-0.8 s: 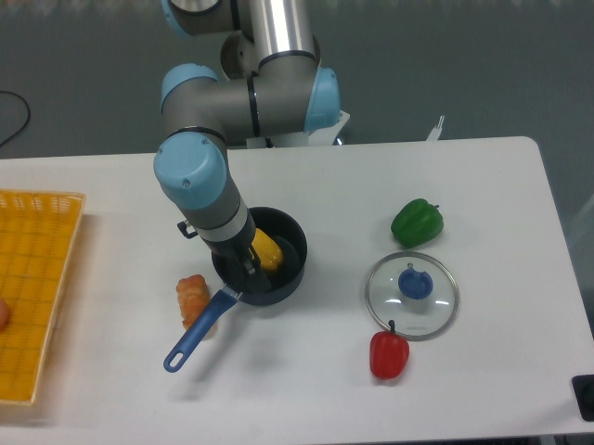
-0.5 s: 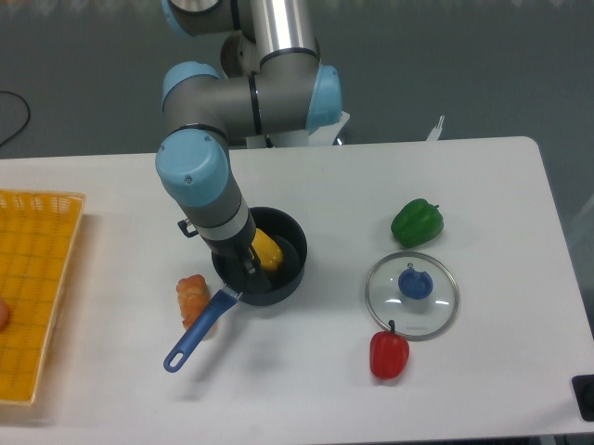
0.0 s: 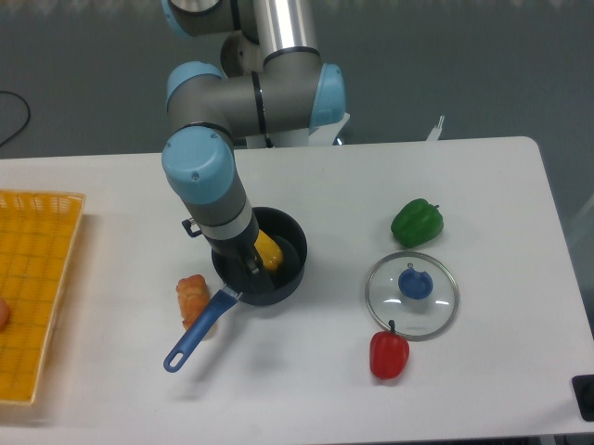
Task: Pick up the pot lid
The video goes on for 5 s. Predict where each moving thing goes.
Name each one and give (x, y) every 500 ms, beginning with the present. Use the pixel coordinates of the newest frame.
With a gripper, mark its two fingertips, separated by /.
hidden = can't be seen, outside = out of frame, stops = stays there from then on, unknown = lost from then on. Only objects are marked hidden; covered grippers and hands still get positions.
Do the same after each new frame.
gripper: (259, 287)/(236, 245) (273, 282)/(247, 243) (307, 281)/(277, 244) (385, 283)/(345, 252) (419, 284)/(371, 264) (433, 301)/(385, 279) (437, 300)/(391, 276) (436, 301)/(391, 277) (437, 300)/(392, 276) (436, 296)/(397, 275) (432, 297)/(396, 277)

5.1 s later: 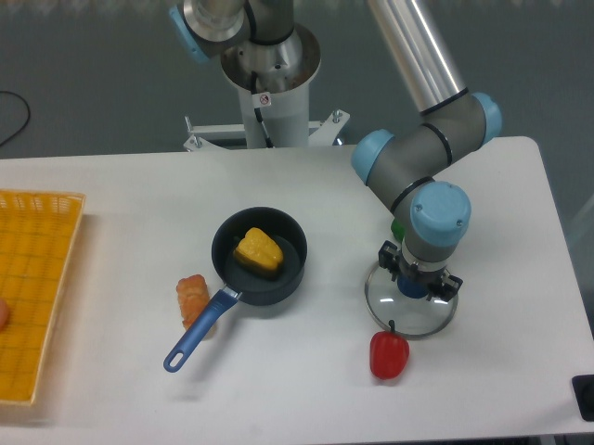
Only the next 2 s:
glass pot lid with blue knob: (411, 295) (410, 294) (415, 293) (395, 286) (379, 280)
gripper: (431, 297)/(396, 277) (428, 295)/(397, 278) (432, 294)/(403, 277) (412, 287)/(384, 268) (387, 277)/(360, 257)

